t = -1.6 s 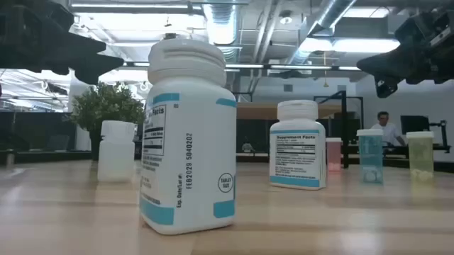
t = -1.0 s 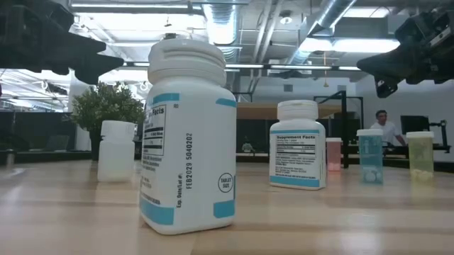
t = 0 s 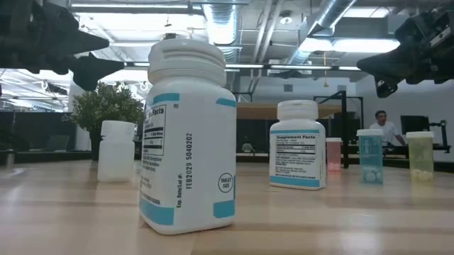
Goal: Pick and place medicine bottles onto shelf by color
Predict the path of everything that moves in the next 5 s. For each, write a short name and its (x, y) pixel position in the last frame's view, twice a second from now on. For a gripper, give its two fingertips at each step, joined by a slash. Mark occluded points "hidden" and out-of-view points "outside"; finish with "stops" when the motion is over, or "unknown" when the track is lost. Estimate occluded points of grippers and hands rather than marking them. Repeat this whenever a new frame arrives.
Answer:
robot's left gripper: (123, 68)/(108, 48) (125, 72)/(118, 49) (126, 62)/(120, 34) (125, 68)/(124, 44) (121, 25)/outside (119, 19)/outside outside outside outside outside outside
robot's right gripper: (358, 69)/(357, 71) (358, 66)/(356, 68) (358, 54)/(356, 57) (359, 38)/(357, 41) (373, 3)/(361, 24) outside/(363, 15) outside outside (441, 13)/(434, 25) outside/(449, 38) outside/(450, 43)

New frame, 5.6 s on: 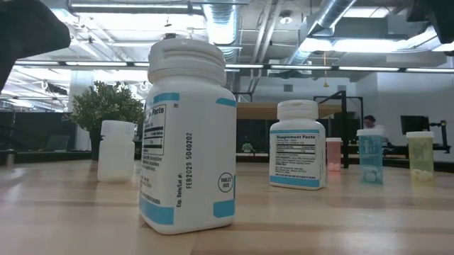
small white bottle: hidden hidden hidden hidden (129, 14) (201, 35) hidden hidden hidden hidden hidden
robot's left gripper: outside outside outside outside outside (203, 41)/(202, 36) (196, 82)/(196, 80) (201, 84)/(202, 83) (202, 91)/(205, 90) (203, 94)/(206, 93) (200, 95)/(205, 93)
robot's right gripper: outside/(451, 44) outside/(450, 44) outside/(449, 44) outside/(449, 44) outside/(451, 44) outside/(452, 44) (442, 28)/(438, 48) (419, 37)/(421, 54) stops

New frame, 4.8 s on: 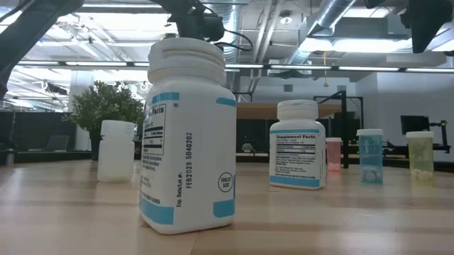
yellow pill bottle: (421, 157) (421, 157) (421, 157) (421, 157) (421, 157) (421, 157) (421, 157) (421, 158) (416, 149) (395, 103) (354, 99)
robot's left gripper: (201, 95)/(205, 93) (210, 79)/(215, 76) (206, 43)/(208, 35) (184, 4)/outside outside (132, 10)/outside (133, 12)/outside stops
robot's right gripper: (418, 38)/(420, 54) (418, 38)/(420, 54) (438, 34)/(424, 51) outside outside (448, 131)/(430, 134) (436, 142)/(412, 143) (427, 151)/(403, 151) (423, 148)/(408, 149) (391, 90)/(383, 96) (301, 51)/(301, 55)

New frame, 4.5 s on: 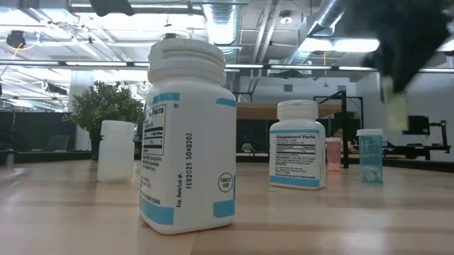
yellow pill bottle: (395, 103) (354, 99) (312, 96) (302, 97) stops
robot's right gripper: (391, 90)/(383, 96) (301, 51)/(301, 55) (295, 82)/(297, 84) (297, 95)/(300, 97) (295, 95)/(301, 98) (299, 64)/(306, 68) (342, 29)/(346, 39) (361, 65)/(360, 75) (358, 105)/(351, 111) (348, 136)/(341, 135) (338, 139)/(332, 138)

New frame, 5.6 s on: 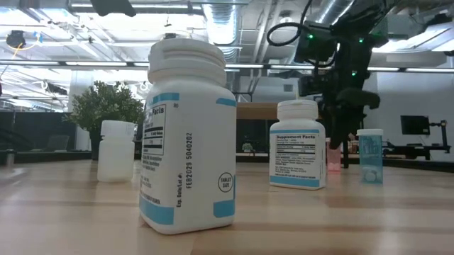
pink pill bottle: (333, 154) (333, 154) (328, 109) (312, 80) (313, 87) (315, 93) (315, 97) stops
robot's right gripper: (335, 147)/(328, 145) (331, 146)/(327, 145) (325, 98)/(322, 101) (309, 73)/(308, 75) (311, 81)/(312, 83) (312, 90)/(314, 91) (313, 93)/(314, 94) (313, 93)/(315, 94) (310, 75)/(313, 78) (336, 31)/(338, 41) (390, 2)/(387, 27)

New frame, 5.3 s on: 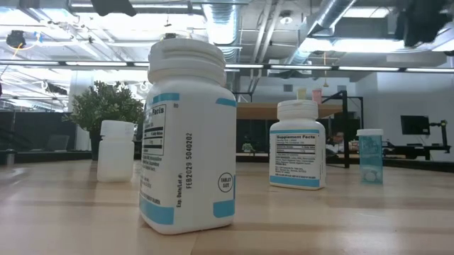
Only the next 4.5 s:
blue pill bottle: (370, 156) (370, 156) (369, 156) (363, 156) (363, 156) (363, 156) (349, 123) (327, 80) (313, 77) (310, 92)
robot's right gripper: (419, 23)/(409, 49) (445, 101)/(426, 115) (401, 157)/(387, 160) (377, 153)/(366, 155) (368, 148)/(356, 151) (362, 146)/(352, 149) (355, 128)/(350, 131) (313, 57)/(315, 62) (304, 71)/(309, 74) (300, 87)/(305, 88)

